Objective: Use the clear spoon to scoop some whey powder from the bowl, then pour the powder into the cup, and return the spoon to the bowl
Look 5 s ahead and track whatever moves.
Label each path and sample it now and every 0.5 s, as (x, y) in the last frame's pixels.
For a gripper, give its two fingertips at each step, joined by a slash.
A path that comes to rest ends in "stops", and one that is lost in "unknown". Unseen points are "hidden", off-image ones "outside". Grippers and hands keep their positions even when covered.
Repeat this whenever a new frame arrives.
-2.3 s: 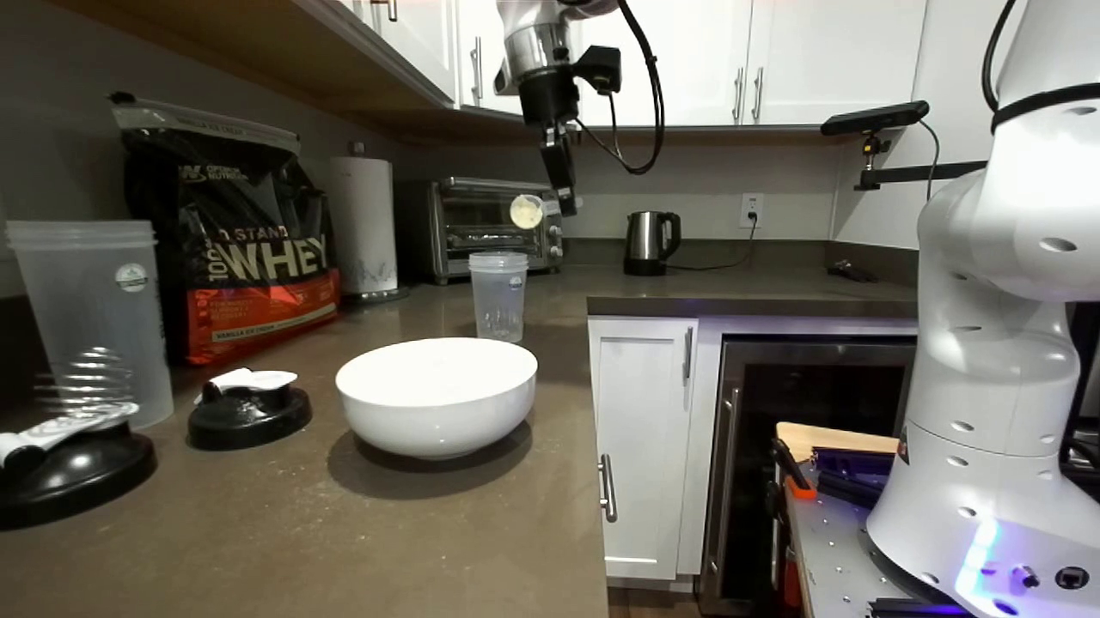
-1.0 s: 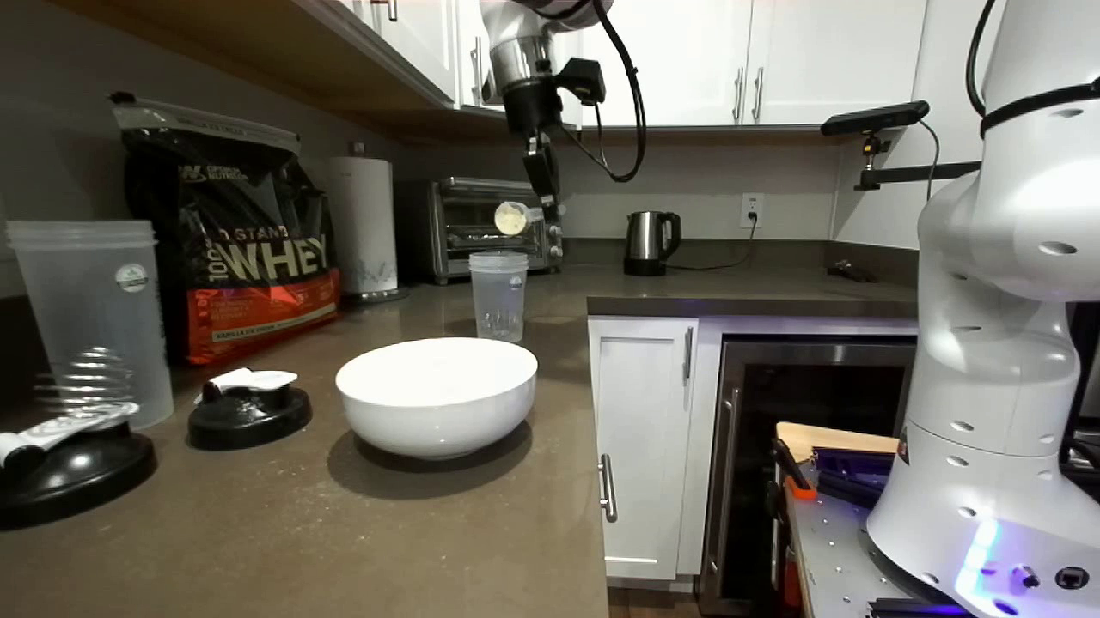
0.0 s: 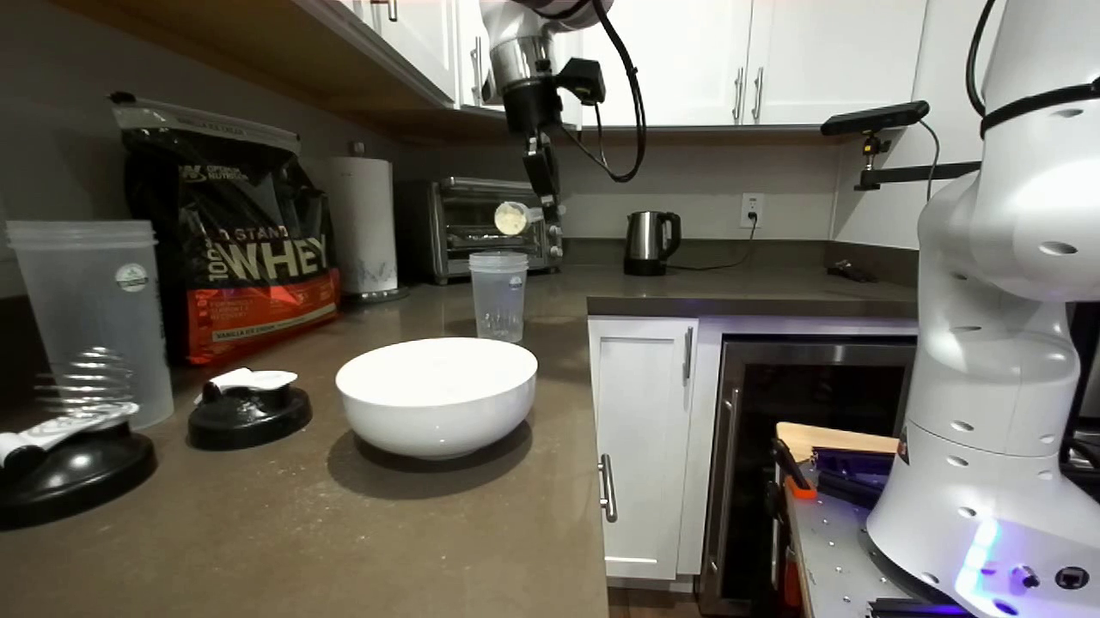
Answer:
clear plastic scoop: (517, 218) (517, 218) (517, 218) (517, 218) (513, 221) (507, 226) stops
gripper: (554, 224)/(554, 224) (554, 224)/(554, 224) (554, 224)/(554, 224) (554, 224)/(554, 224) (550, 226)/(549, 226) (539, 233)/(538, 233) stops

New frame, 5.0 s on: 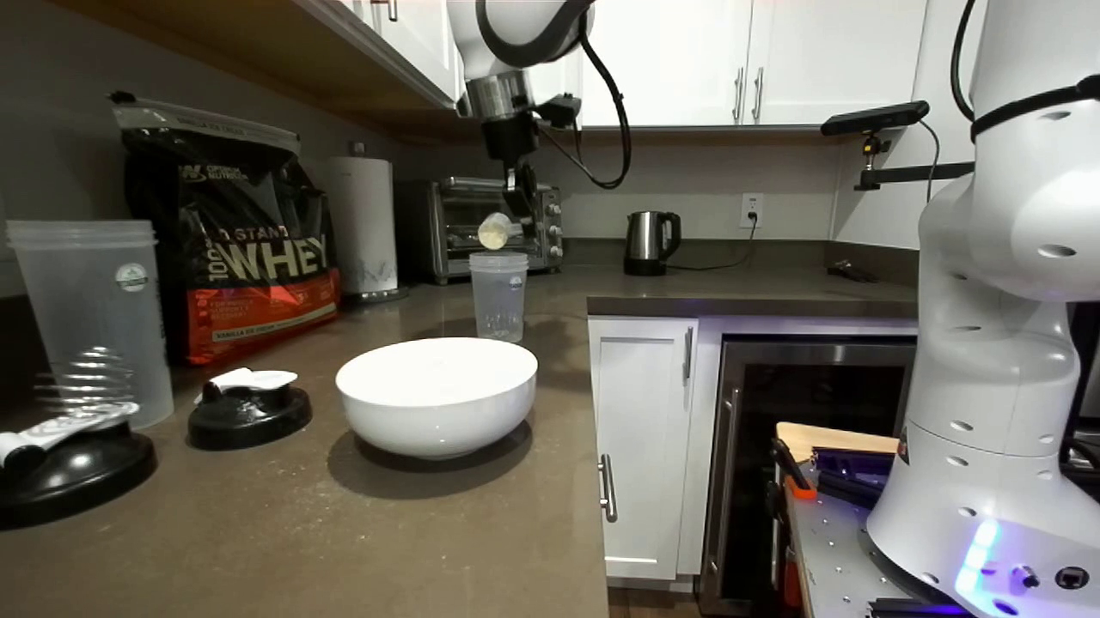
clear plastic scoop: (500, 230) (499, 211) (502, 201) (506, 212) (511, 223) (512, 229) (504, 227) (499, 212) stops
gripper: (532, 236)/(532, 237) (530, 217)/(529, 218) (535, 209)/(534, 210) (545, 228)/(545, 229) (549, 236)/(549, 237) (545, 235)/(545, 236) (536, 235)/(536, 236) (530, 221)/(529, 223) stops

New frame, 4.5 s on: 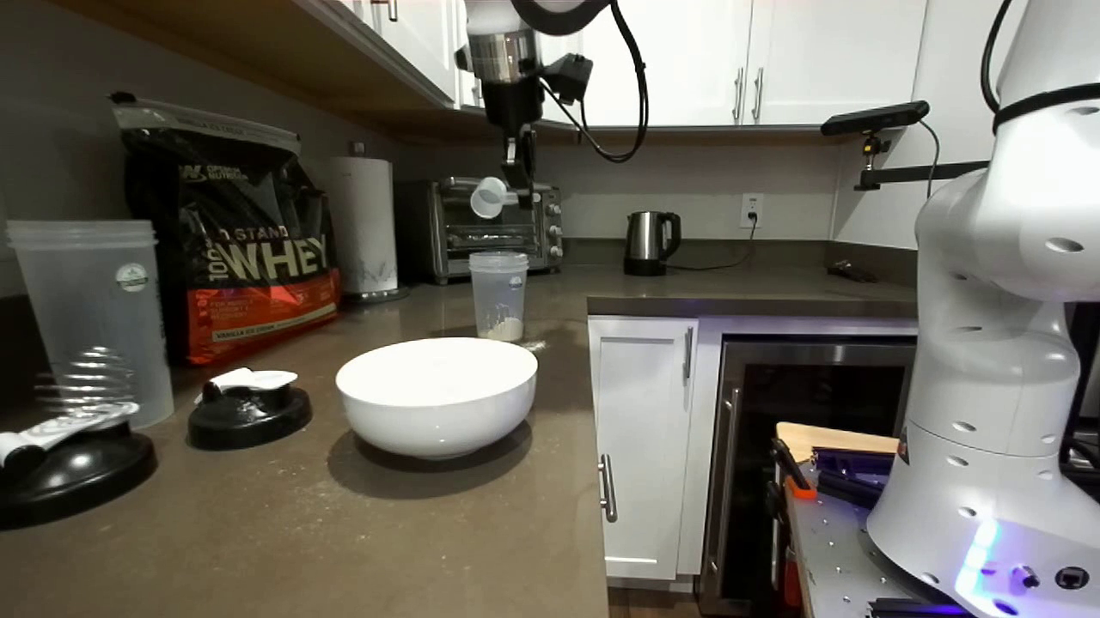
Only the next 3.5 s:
clear plastic scoop: (495, 197) (492, 207) (471, 218) (466, 240) (467, 268) (470, 316) (475, 347) (475, 349)
gripper: (527, 207)/(527, 208) (527, 216)/(526, 218) (510, 230)/(510, 231) (512, 251)/(512, 252) (517, 275)/(518, 276) (521, 315)/(522, 316) (527, 349)/(529, 351) (520, 340)/(528, 349)

